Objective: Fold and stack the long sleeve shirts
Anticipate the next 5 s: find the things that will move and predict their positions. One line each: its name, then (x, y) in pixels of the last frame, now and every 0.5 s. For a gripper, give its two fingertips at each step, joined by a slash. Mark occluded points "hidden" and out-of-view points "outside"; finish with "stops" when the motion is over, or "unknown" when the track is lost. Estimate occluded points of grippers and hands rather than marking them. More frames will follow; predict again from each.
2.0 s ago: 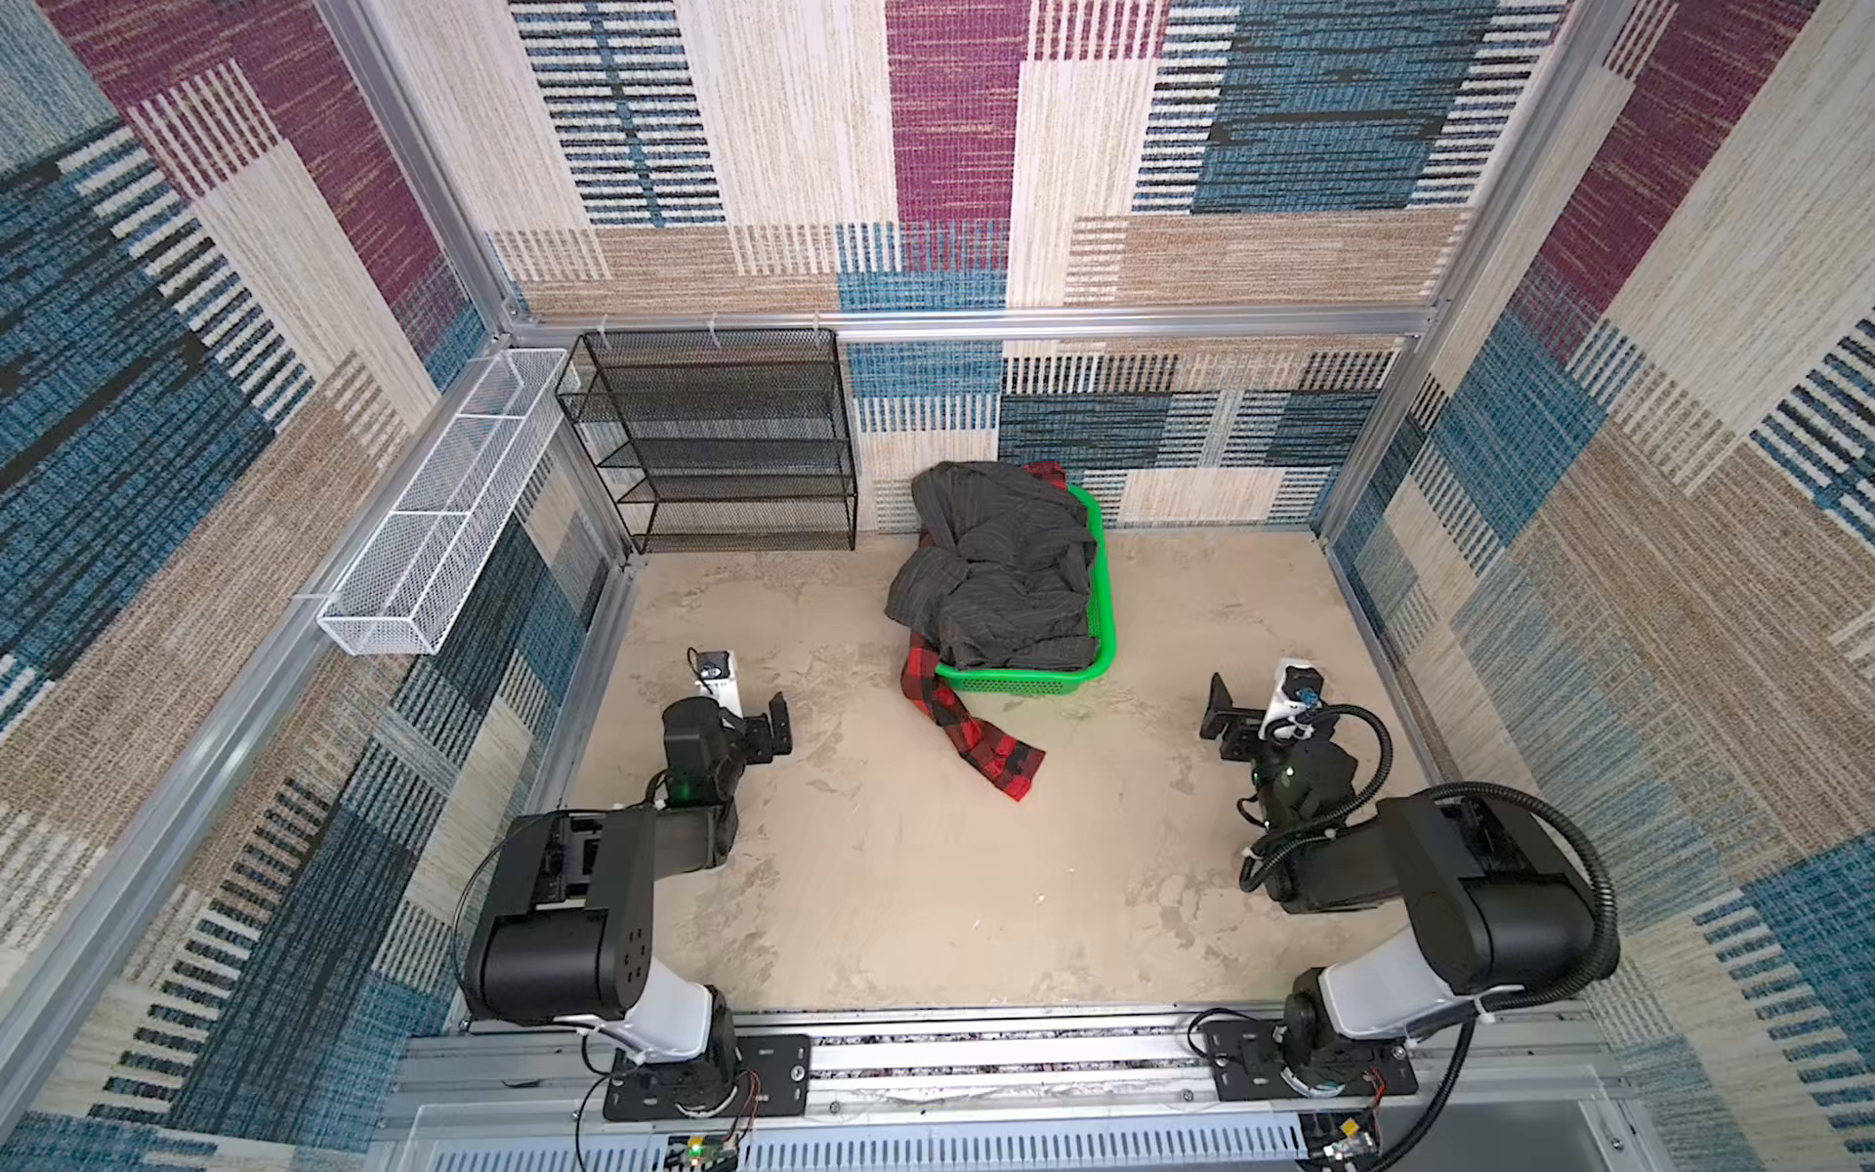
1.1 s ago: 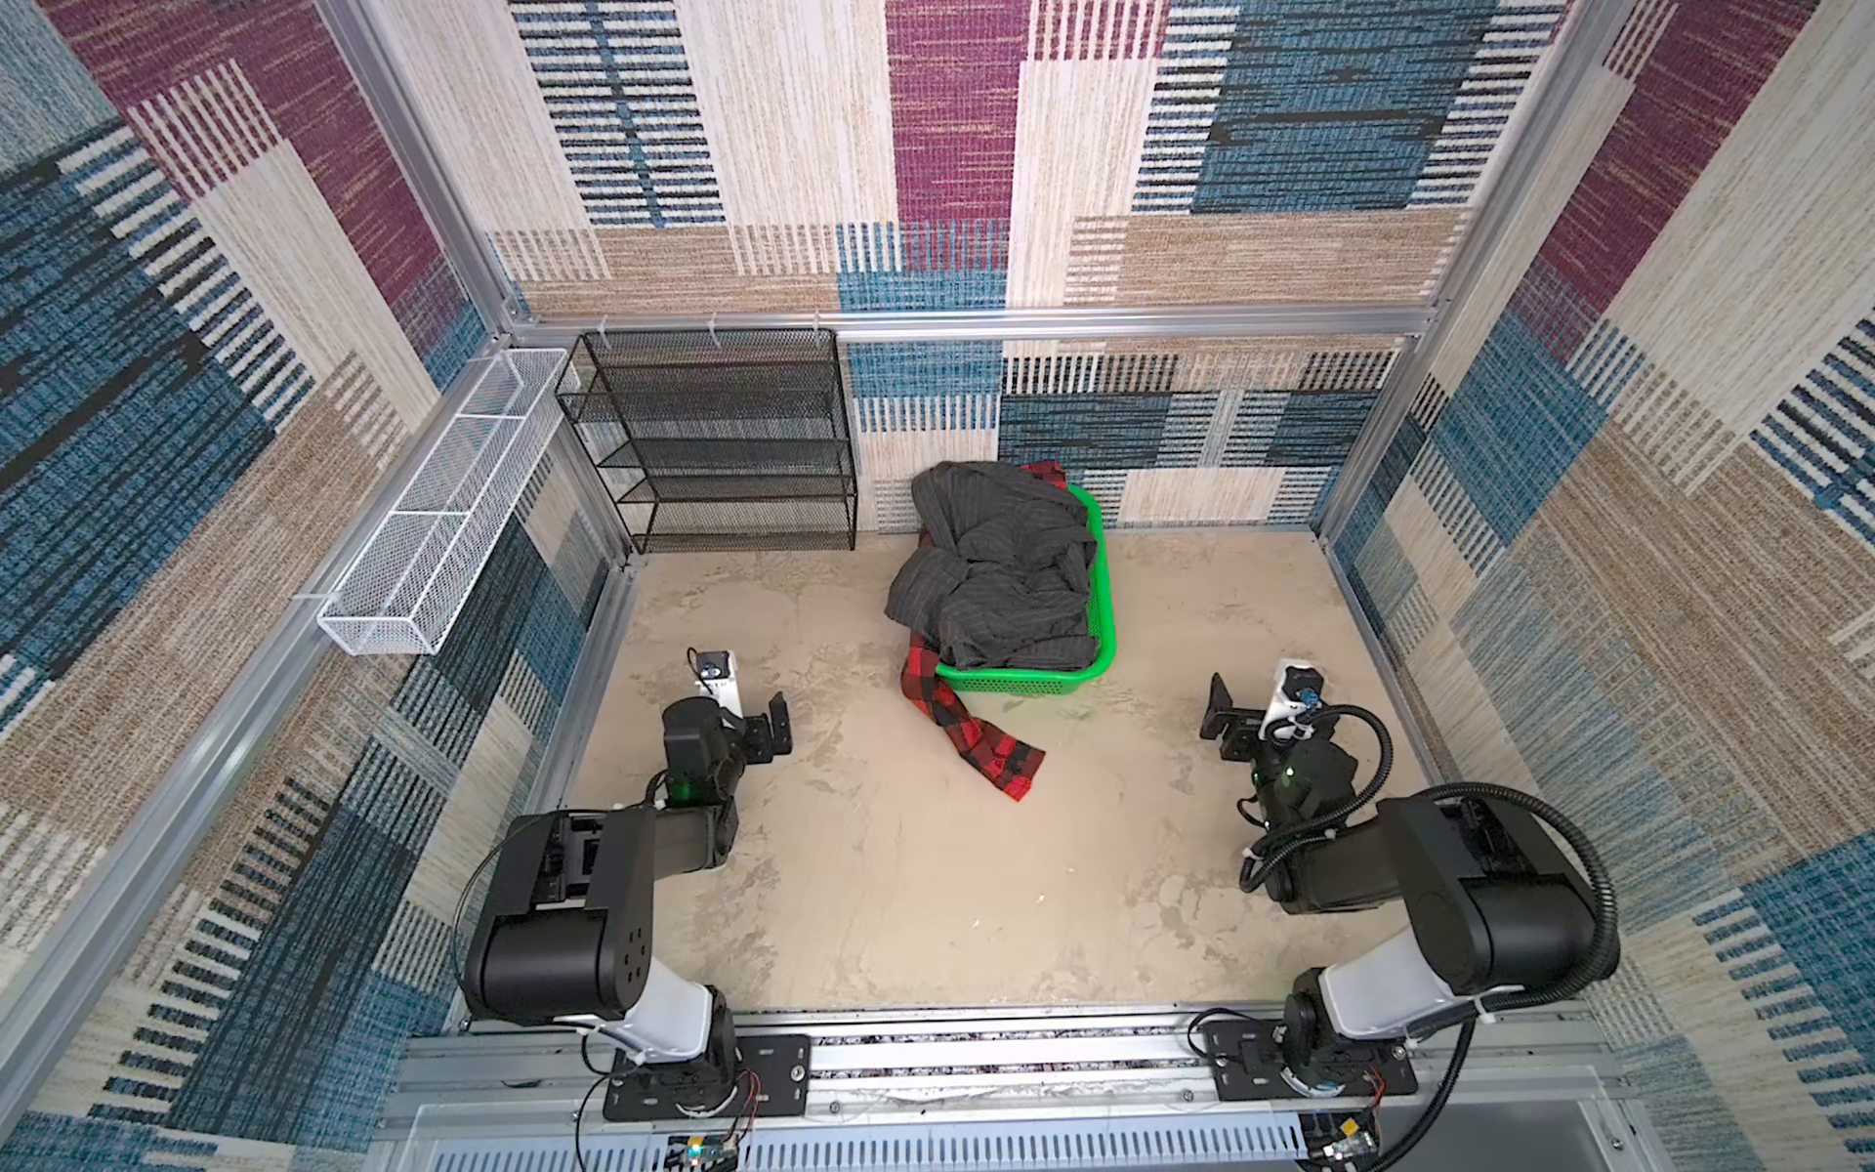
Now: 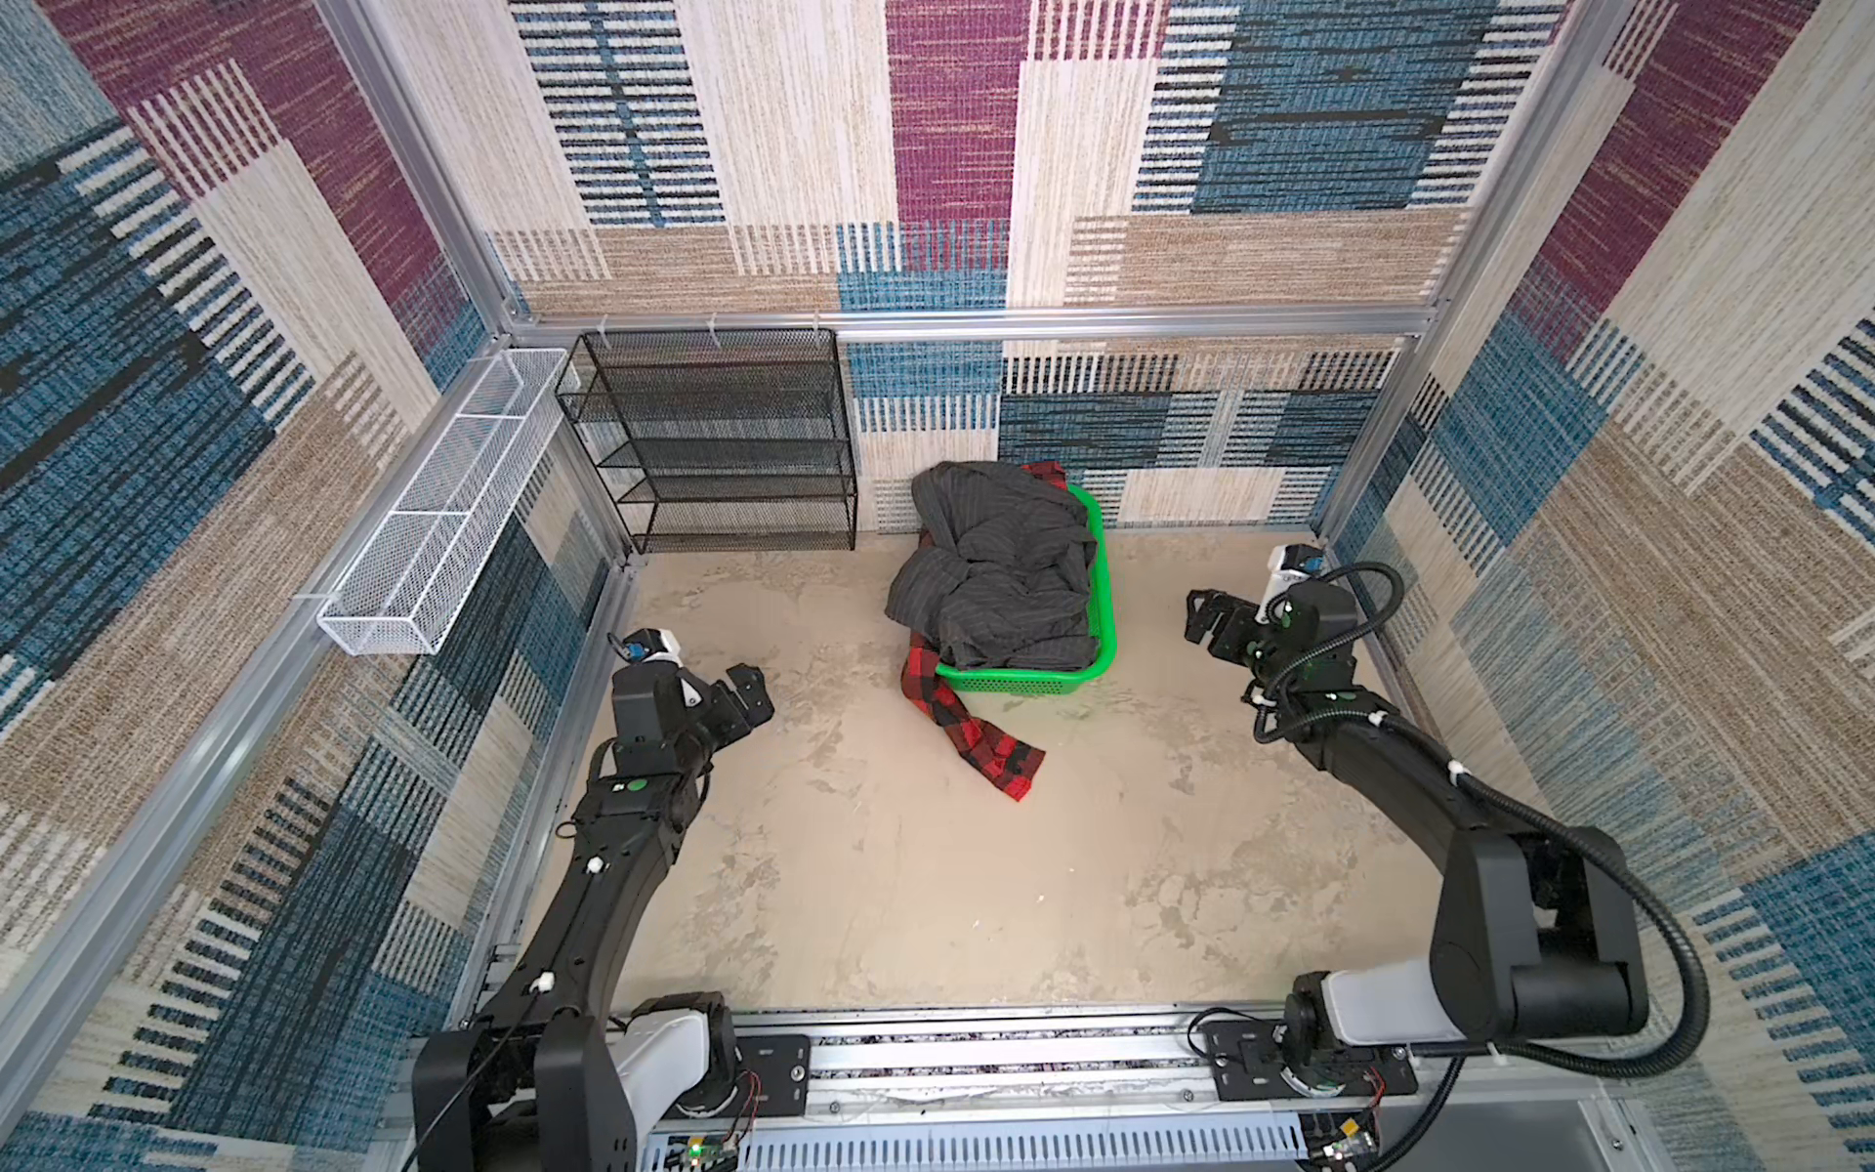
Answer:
dark gray pinstriped shirt: (996, 568) (996, 568) (997, 571) (1002, 581) (999, 585) (964, 588) (908, 622) (916, 664) (918, 704) (906, 707) (894, 710)
red and black plaid shirt: (984, 650) (984, 650) (986, 652) (990, 656) (990, 656) (995, 647) (1038, 621) (1135, 599) (1181, 595) stops
green plastic basket: (1022, 589) (1022, 589) (1019, 591) (1019, 598) (1019, 600) (1024, 601) (1065, 594) (1163, 585) (1207, 583) stops
robot's left gripper: (695, 708)/(758, 674) (811, 649)/(876, 629) (918, 579)/(979, 576) (944, 619)/(995, 626) (975, 616)/(977, 617) (907, 547)/(909, 548) (695, 578)/(697, 578) (630, 621)/(632, 620) (613, 658)/(615, 657) (626, 678)/(678, 648) (835, 732)/(885, 722)
robot's right gripper: (1192, 596)/(1254, 617) (1110, 609)/(1131, 614) (1092, 630)/(1103, 633) (1095, 638)/(1104, 640) (1095, 638)/(1112, 642) (1097, 611)/(1109, 615) (1135, 613)/(1140, 615) (1243, 620)/(1249, 623) (1272, 628)/(1293, 637) (1245, 613)/(1291, 630) (1170, 650)/(1214, 662)

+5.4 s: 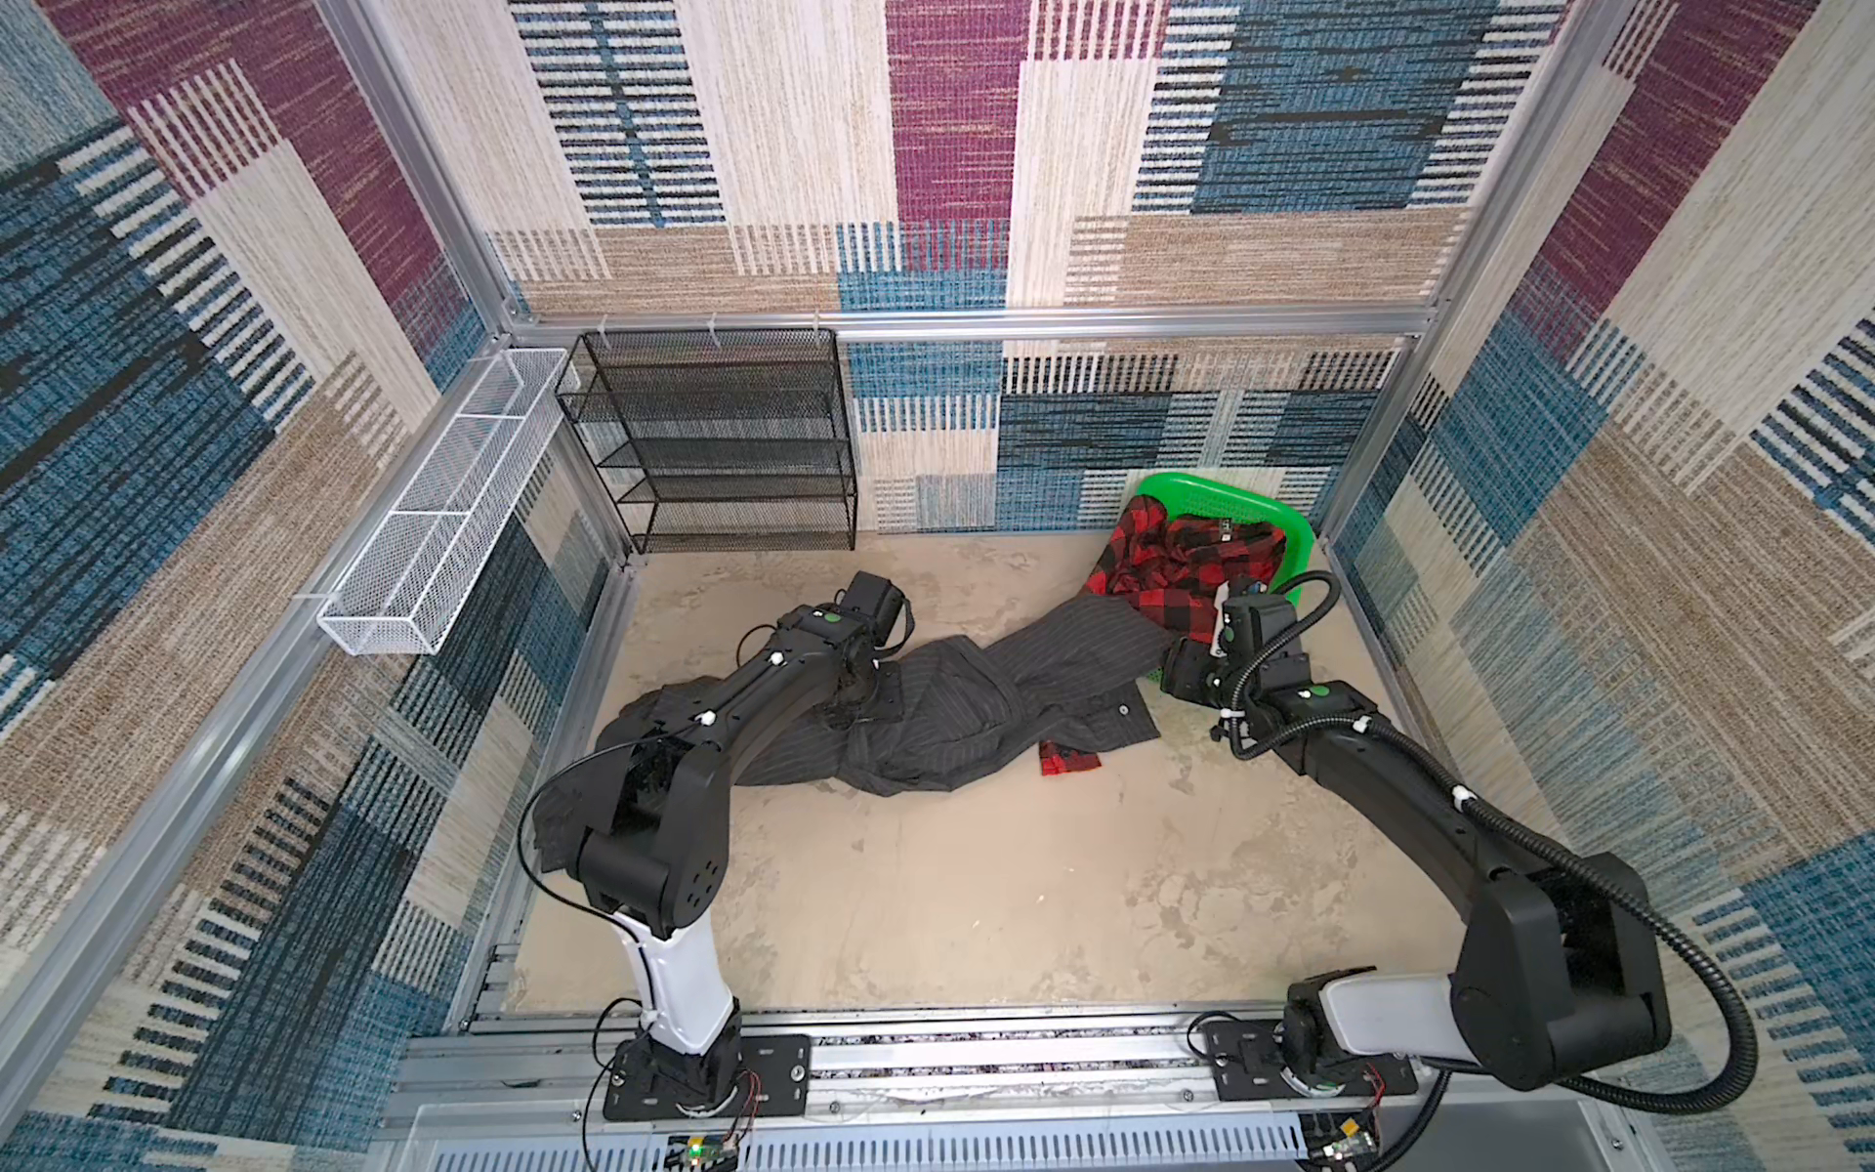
dark gray pinstriped shirt: (885, 712) (864, 721) (843, 729) (826, 732) (895, 745) (916, 754) (904, 759) stops
red and black plaid shirt: (1181, 595) (1183, 596) (1186, 597) (1189, 598) (1256, 604) (1288, 605) (1297, 602) (1299, 601) (1288, 599) (1285, 585) (1297, 601)
green plastic basket: (1207, 583) (1207, 583) (1207, 583) (1210, 583) (1285, 589) (1320, 591) stops
robot's left gripper: (854, 717)/(889, 712) (861, 700)/(862, 699) (763, 733)/(765, 732) (679, 733)/(680, 732) (714, 721)/(715, 720) (701, 708)/(702, 707) (717, 709)/(718, 708) (734, 717)/(736, 717) (744, 743)/(745, 742) (767, 740)/(769, 740) (767, 736)/(768, 736)
robot's right gripper: (1165, 657)/(1208, 670) (1154, 633)/(1196, 644) (1096, 559)/(1136, 569) (1081, 570)/(1114, 579) (1179, 618)/(1205, 625) (1250, 619)/(1288, 632) (1203, 618)/(1258, 632) (1202, 693)/(1258, 721) (1202, 626)/(1211, 631) (1290, 511)/(1294, 513) (1381, 542)/(1399, 554)

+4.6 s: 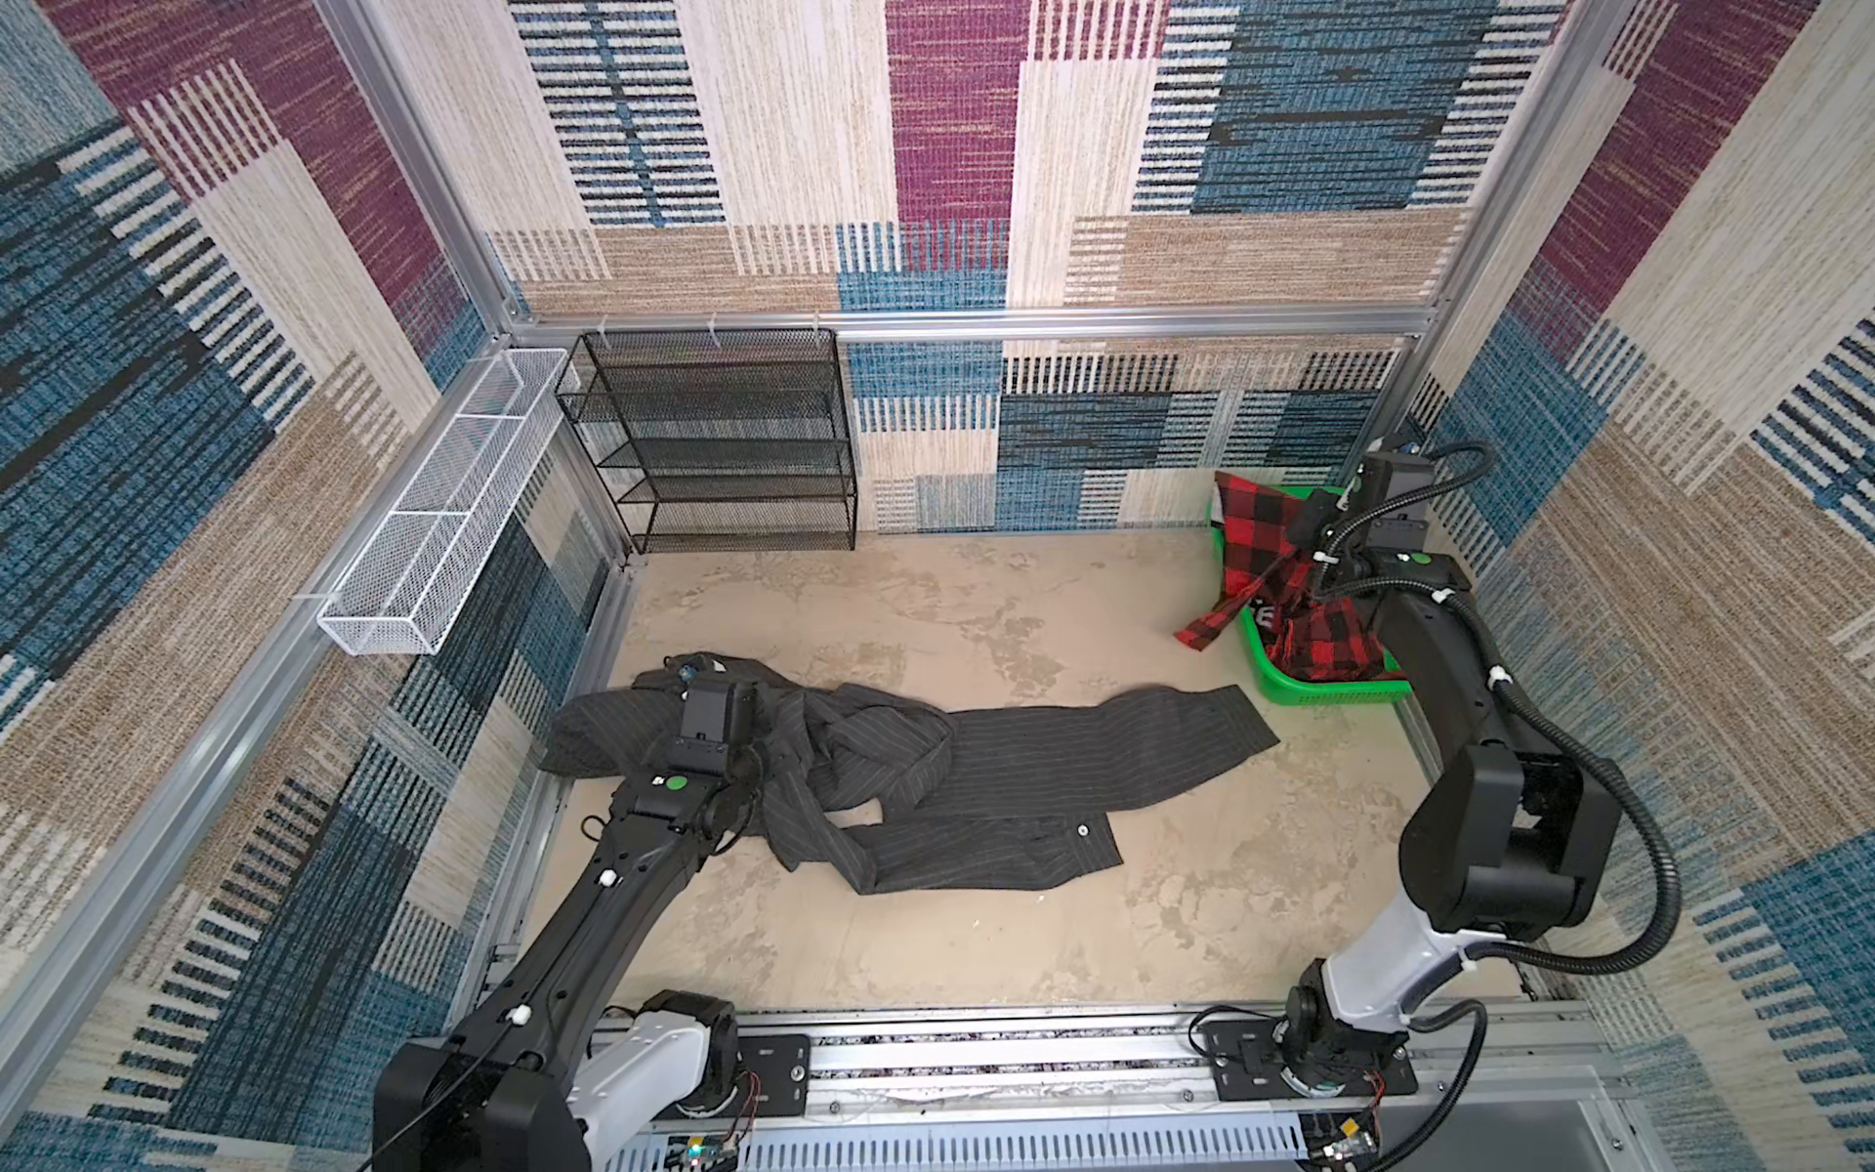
dark gray pinstriped shirt: (894, 768) (894, 768) (894, 768) (894, 768) (894, 773) (898, 771) (914, 742) (945, 707) (1001, 663) (1086, 630) (1119, 622)
robot's left gripper: (768, 739)/(769, 739) (767, 735)/(768, 734) (752, 744)/(769, 735) (758, 729)/(801, 715) (779, 758)/(782, 758) (772, 784)/(774, 783) (769, 745)/(771, 744) (762, 690)/(764, 688) (835, 617)/(837, 617) (1058, 668)/(1061, 669) (1057, 626)/(1060, 626)
robot's right gripper: (1317, 512)/(1321, 514) (1369, 548)/(1403, 570) (1234, 629)/(1286, 652) (989, 713)/(1036, 714) (911, 717)/(953, 712) (913, 706)/(918, 705) (947, 597)/(949, 596) (982, 572)/(984, 572) (1061, 485)/(1066, 484) (1213, 394)/(1220, 392) (1058, 350)/(1064, 348)

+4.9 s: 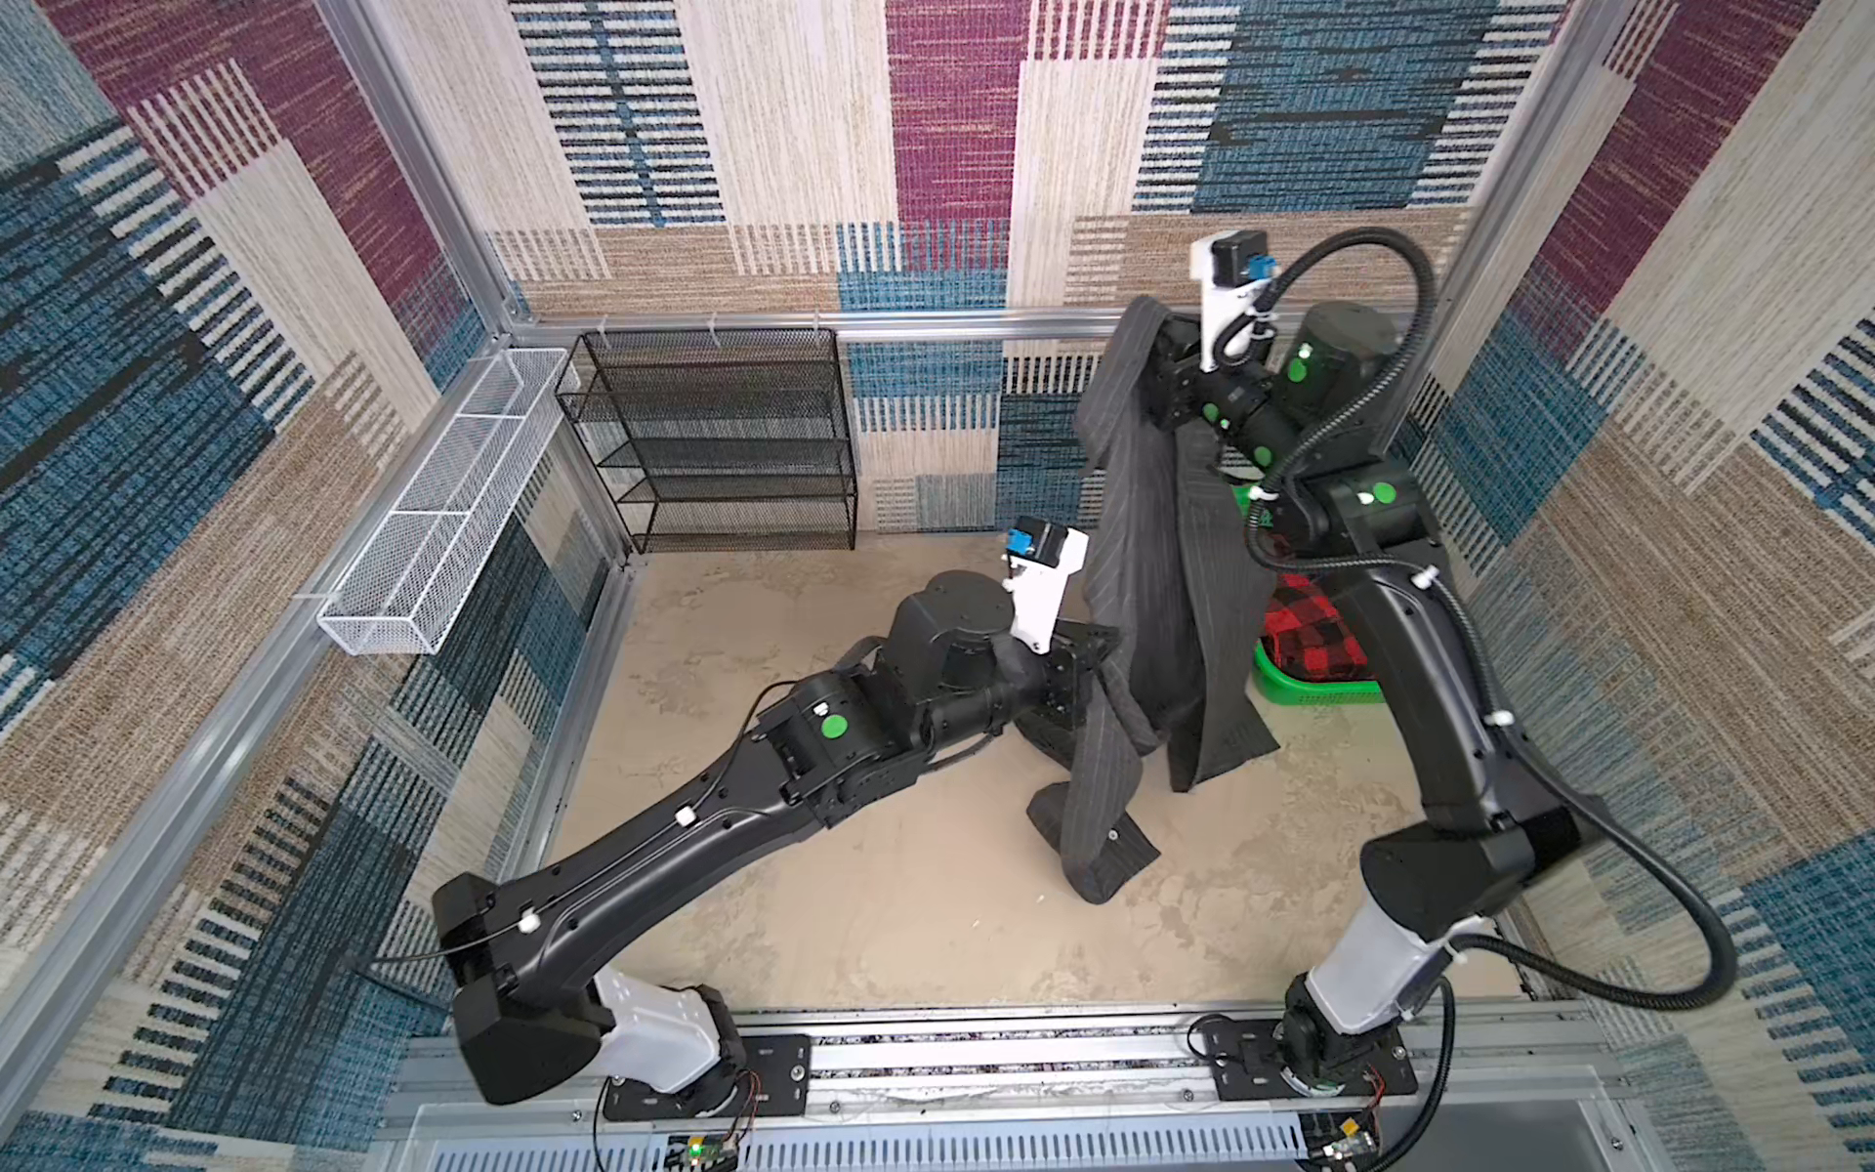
dark gray pinstriped shirt: (1154, 595) (979, 732) (955, 768) (963, 768) (968, 768) (970, 768) (960, 750) (949, 745) stops
robot's left gripper: (1114, 637)/(1117, 638) (859, 722)/(862, 721) (770, 773)/(772, 771) (774, 754)/(776, 753) (774, 739)/(776, 738) (777, 731)/(779, 730) (769, 704)/(771, 702) (754, 666)/(757, 664) (758, 666)/(760, 665) (756, 671)/(758, 670) (754, 656)/(756, 654)
robot's right gripper: (1139, 320)/(1146, 318) (787, 543)/(813, 519) (904, 657)/(963, 624) (1034, 769)/(1089, 759) (1036, 803)/(1079, 794) (1027, 794)/(1058, 789) (1037, 678)/(1042, 677) (1033, 722)/(1052, 712) (1021, 807)/(1051, 791) (998, 749)/(999, 749) (1028, 625)/(1029, 625)

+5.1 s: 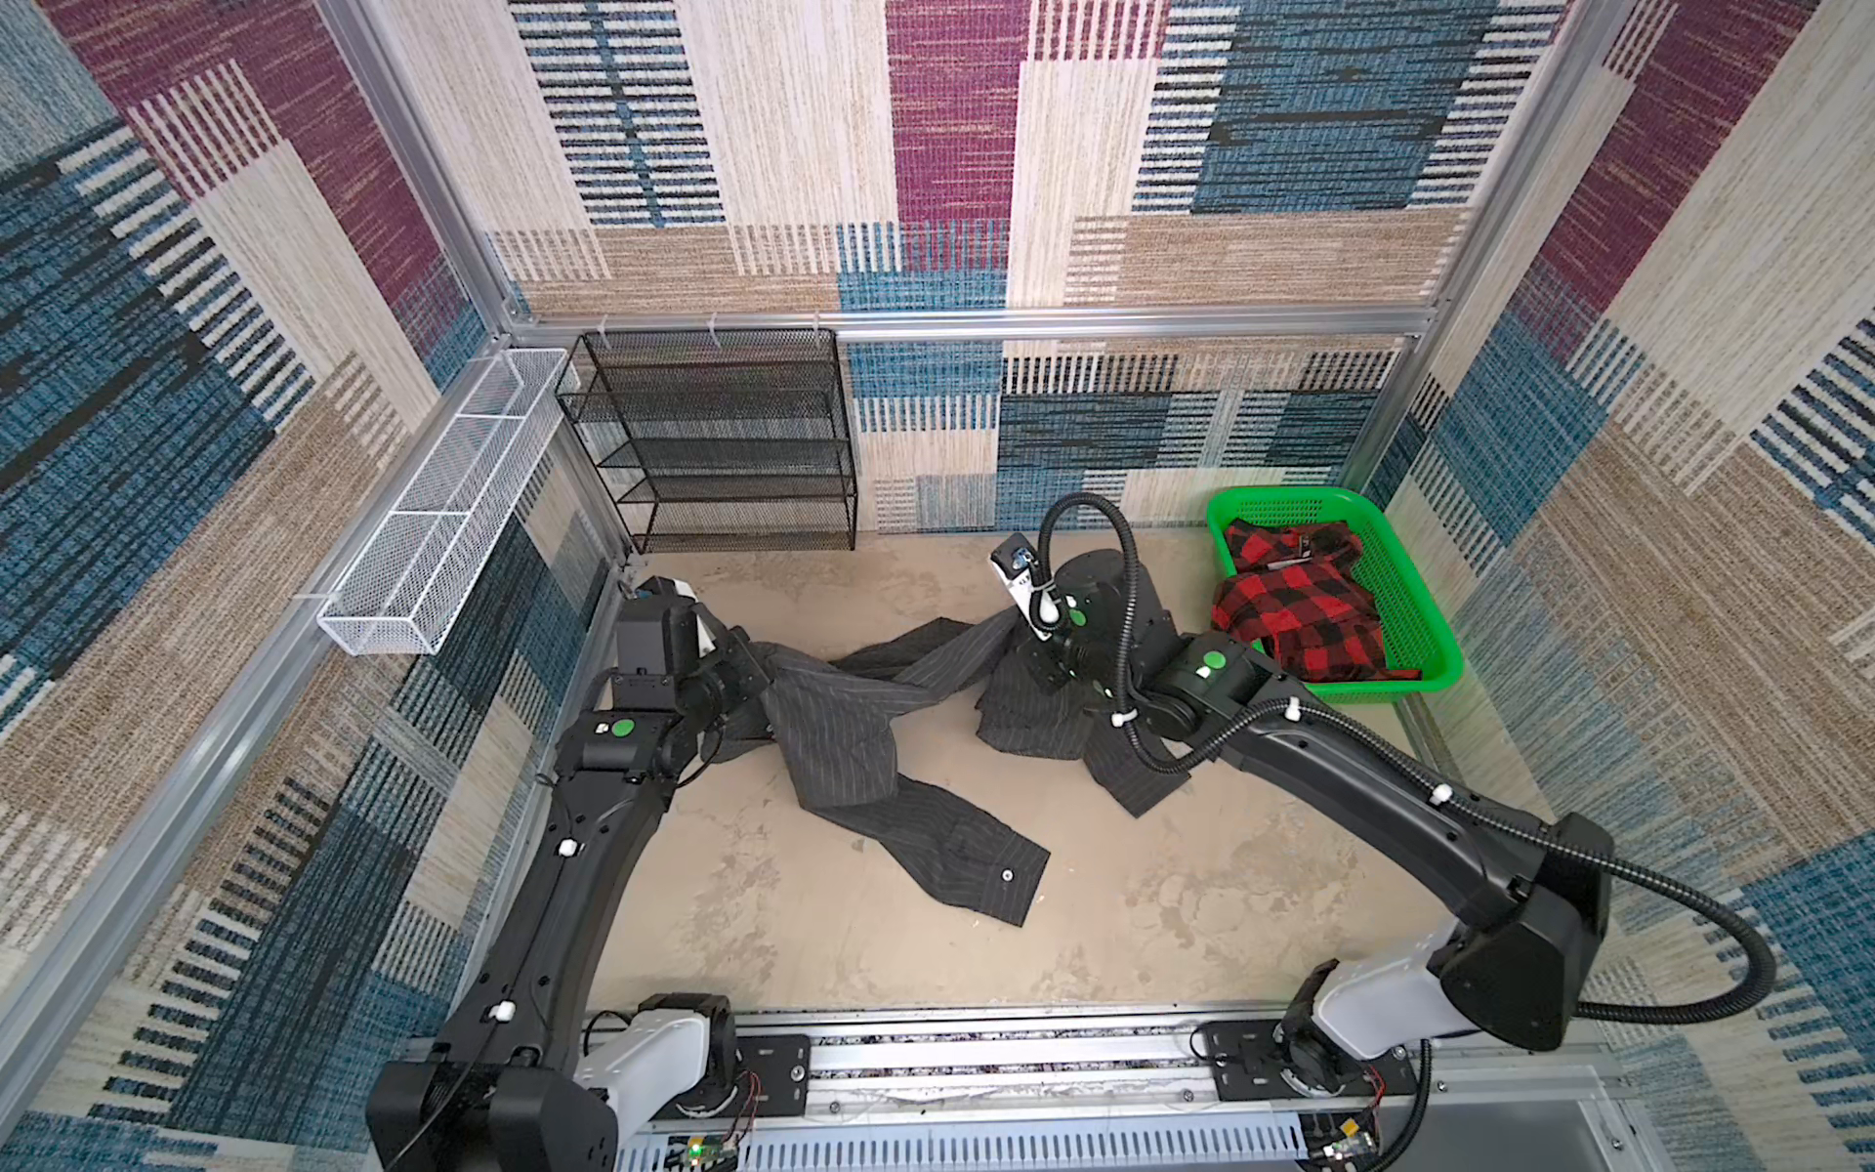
dark gray pinstriped shirt: (937, 738) (897, 751) (884, 753) (882, 753) (882, 753) (882, 747) stops
robot's left gripper: (753, 656)/(755, 654) (705, 686)/(707, 685) (685, 728)/(725, 696) (697, 784)/(736, 751) (694, 804)/(734, 770) (694, 817)/(734, 780) (677, 839)/(721, 793) (689, 849)/(724, 802) (697, 787)/(730, 748) (712, 782)/(730, 763) (728, 772)/(733, 768)
robot's right gripper: (1019, 615)/(1020, 615) (932, 777)/(948, 755) (992, 778)/(1021, 763) (1015, 782)/(1042, 775) (1017, 785)/(1019, 784) (1074, 731)/(1074, 731) (1097, 706)/(1097, 706) (1103, 697)/(1103, 697) (1118, 687)/(1119, 687) stops

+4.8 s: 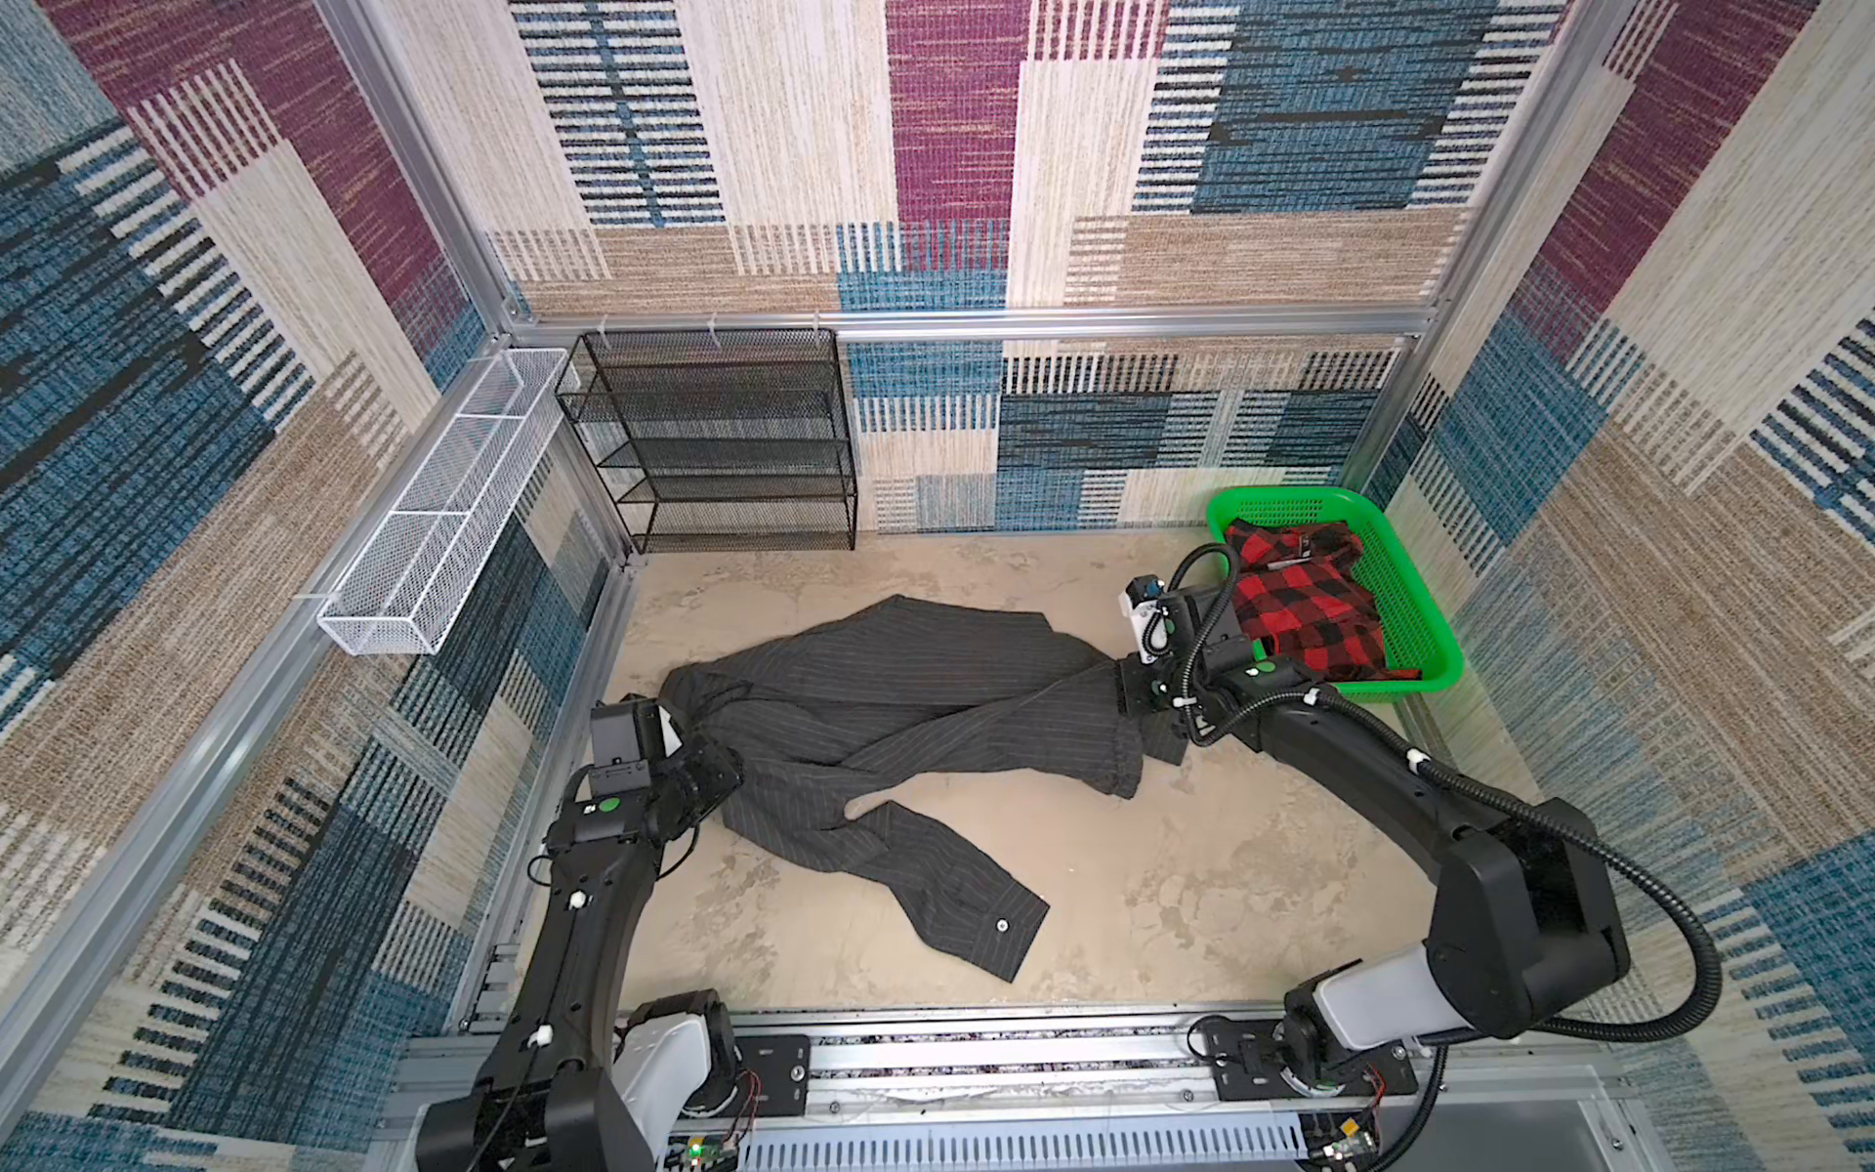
dark gray pinstriped shirt: (894, 741) (894, 741) (894, 741) (894, 741) (894, 741) (896, 741) (917, 730) (902, 545) (904, 594) (906, 665) (896, 670)
robot's left gripper: (720, 775)/(738, 758) (732, 772)/(733, 771) (732, 763)/(733, 762) (734, 760)/(735, 759) (735, 759)/(735, 758) (734, 755)/(735, 754) (748, 702)/(749, 701) (722, 394)/(722, 393) (729, 612)/(730, 611) (725, 710)/(726, 709) (700, 688)/(701, 687)
robot's right gripper: (1119, 675)/(1120, 675) (1118, 683)/(1126, 681) (1096, 701)/(1128, 691) (1107, 741)/(1137, 728) (1094, 712)/(1122, 695) (1089, 694)/(1090, 694) (1110, 671)/(1111, 670) (1153, 347)/(1155, 346) (1095, 631)/(1096, 631) (1076, 728)/(1077, 727) (1083, 714)/(1083, 713)

